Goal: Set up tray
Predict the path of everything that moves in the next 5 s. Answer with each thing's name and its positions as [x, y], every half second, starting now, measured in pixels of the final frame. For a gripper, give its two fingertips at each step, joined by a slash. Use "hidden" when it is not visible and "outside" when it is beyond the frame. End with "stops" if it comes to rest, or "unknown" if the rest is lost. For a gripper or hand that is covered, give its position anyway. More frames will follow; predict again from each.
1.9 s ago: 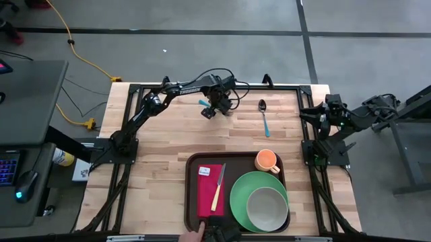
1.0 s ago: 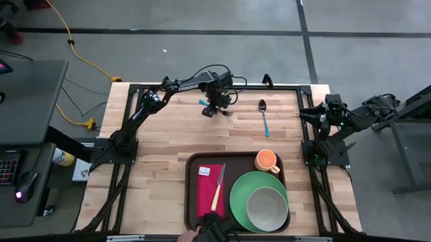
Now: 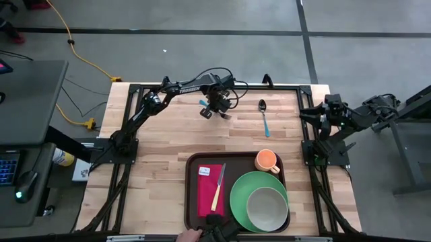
fork with blue handle: [215, 110] [215, 110] [218, 105] [220, 102] [213, 92] [203, 94] [198, 111] [209, 141] [211, 166] [208, 179] [207, 186]
robot's left gripper: [217, 110]/[216, 112] [217, 110]/[216, 111] [222, 104]/[222, 104] [220, 104]/[220, 104] [221, 92]/[221, 92] [201, 85]/[201, 85] [199, 108]/[199, 108] [209, 136]/[209, 136] [213, 163]/[213, 163] [210, 175]/[210, 175] [210, 182]/[210, 182]
robot's right gripper: [298, 117]/[299, 112] [298, 117]/[299, 113] [298, 117]/[299, 113] [298, 118]/[299, 114] [298, 120]/[299, 116] [298, 121]/[299, 117] [303, 114]/[304, 109] [317, 100]/[318, 95] [321, 106]/[322, 101] stops

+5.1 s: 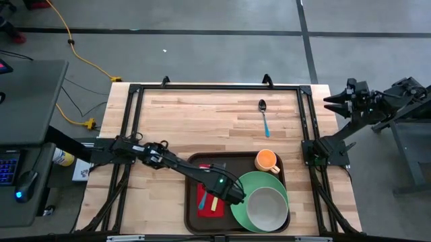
robot's left gripper: [209, 183]/[209, 183] [212, 186]/[212, 186] [213, 186]/[217, 187] [212, 184]/[214, 185] [211, 183]/[214, 184] [211, 181]/[217, 183] [212, 156]/[218, 161] [195, 106]/[199, 112] [198, 109]/[200, 114] [193, 112]/[194, 118] [189, 104]/[189, 110]
robot's right gripper: [321, 107]/[321, 102] [321, 109]/[321, 104] [321, 110]/[321, 104] [321, 110]/[321, 104] [321, 110]/[321, 105] [321, 110]/[321, 105] [321, 108]/[321, 103] [302, 98]/[306, 93] [258, 108]/[261, 105] [257, 107]/[261, 106] [263, 109]/[268, 108]

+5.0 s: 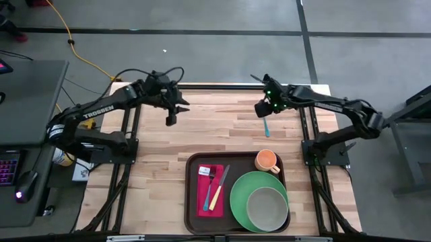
robot's left gripper: [189, 104]/[189, 110] [185, 98]/[184, 103] [185, 97]/[184, 103] [176, 94]/[176, 100] stops
robot's right gripper: [263, 109]/[268, 108] [260, 119]/[267, 116] [257, 113]/[265, 111] [258, 114]/[266, 111] [256, 119]/[264, 117] [255, 121]/[263, 120] [255, 122]/[263, 120] [256, 122]/[263, 120] [259, 122]/[262, 121] [261, 121]/[261, 121] [254, 120]/[254, 120]

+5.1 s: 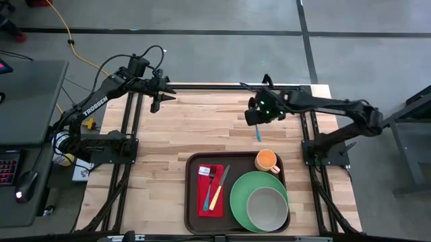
spoon with blue handle: [255, 121] [244, 152] [216, 179] [199, 187] [199, 189] [202, 190] [205, 190] [201, 188] [200, 191] [204, 192] [208, 192]
robot's right gripper: [253, 121]/[253, 121] [244, 151]/[244, 151] [216, 174]/[216, 174] [194, 184]/[194, 184] [200, 188]/[200, 188] [203, 188]/[203, 188] [204, 188]/[204, 188] [200, 185]/[200, 185] [199, 190]/[199, 190] [202, 191]/[202, 191] [207, 190]/[207, 190]

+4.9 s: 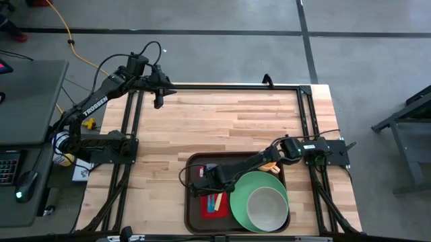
robot's right gripper: [207, 190]/[207, 190] [206, 190]/[206, 190] [206, 190]/[206, 190] [207, 190]/[207, 190] [204, 189]/[208, 189] [202, 189]/[207, 188] [213, 189]/[219, 188] [218, 191]/[224, 190] [219, 192]/[224, 191] [219, 193]/[223, 192] [220, 193]/[221, 193]

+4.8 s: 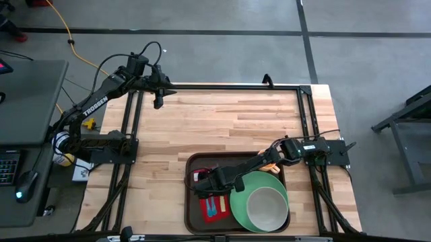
robot's left gripper: [176, 87]/[176, 92] [176, 87]/[176, 92] [176, 87]/[176, 93] [176, 87]/[176, 93] [176, 87]/[176, 92] [176, 87]/[176, 92] [176, 87]/[176, 92] [176, 87]/[176, 92] [176, 87]/[176, 93] [175, 95]/[175, 100] [178, 102]/[177, 107]
robot's right gripper: [220, 193]/[220, 193] [220, 191]/[221, 191] [219, 191]/[220, 190] [220, 195]/[221, 194] [219, 194]/[220, 194] [218, 195]/[219, 194] [217, 195]/[220, 194] [217, 195]/[220, 194] [220, 185]/[221, 185] [217, 188]/[217, 188] [216, 169]/[216, 169]

